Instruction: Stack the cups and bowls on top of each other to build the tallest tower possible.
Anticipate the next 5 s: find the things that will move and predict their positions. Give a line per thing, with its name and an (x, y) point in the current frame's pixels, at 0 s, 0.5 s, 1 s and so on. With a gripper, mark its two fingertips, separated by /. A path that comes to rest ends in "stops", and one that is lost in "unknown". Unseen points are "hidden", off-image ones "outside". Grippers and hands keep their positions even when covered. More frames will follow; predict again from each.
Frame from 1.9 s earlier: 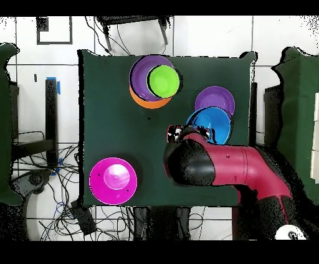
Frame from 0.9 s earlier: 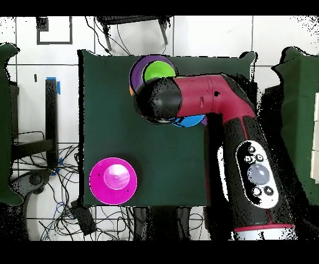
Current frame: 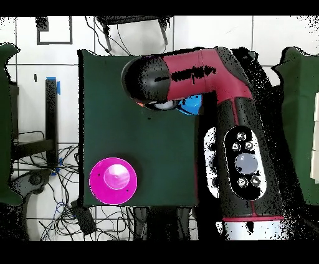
blue bowl: (190, 93) (198, 91) (204, 87) (209, 81) (211, 76) (202, 73) (187, 72) (175, 71) (173, 73) (174, 79) (171, 81)
gripper: (172, 88)/(172, 88) (181, 88)/(181, 88) (183, 85)/(183, 85) (188, 76)/(188, 76) (193, 70)/(193, 70) (185, 65)/(185, 65) (167, 64)/(167, 64) (153, 64)/(153, 64) (150, 66)/(150, 66) (152, 74)/(152, 74) (149, 78)/(149, 78)

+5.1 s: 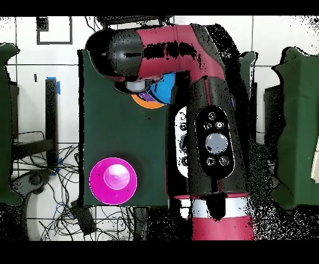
blue bowl: (170, 82) (169, 81) (169, 81) (173, 78) (176, 78) (176, 78) (172, 77) stops
gripper: (147, 77)/(147, 77) (144, 76)/(144, 76) (145, 78)/(145, 78) (151, 73)/(151, 73) (155, 70)/(155, 70) (155, 71)/(155, 71) (150, 72)/(150, 72) (146, 73)/(146, 73) (142, 70)/(151, 70) stops

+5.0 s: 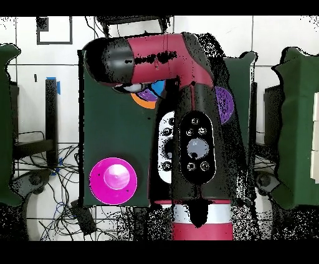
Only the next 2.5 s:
gripper: (140, 69)/(153, 69) (141, 68)/(154, 68) (143, 60)/(156, 60) (143, 52)/(157, 53) (143, 50)/(157, 50) (135, 54)/(149, 55)

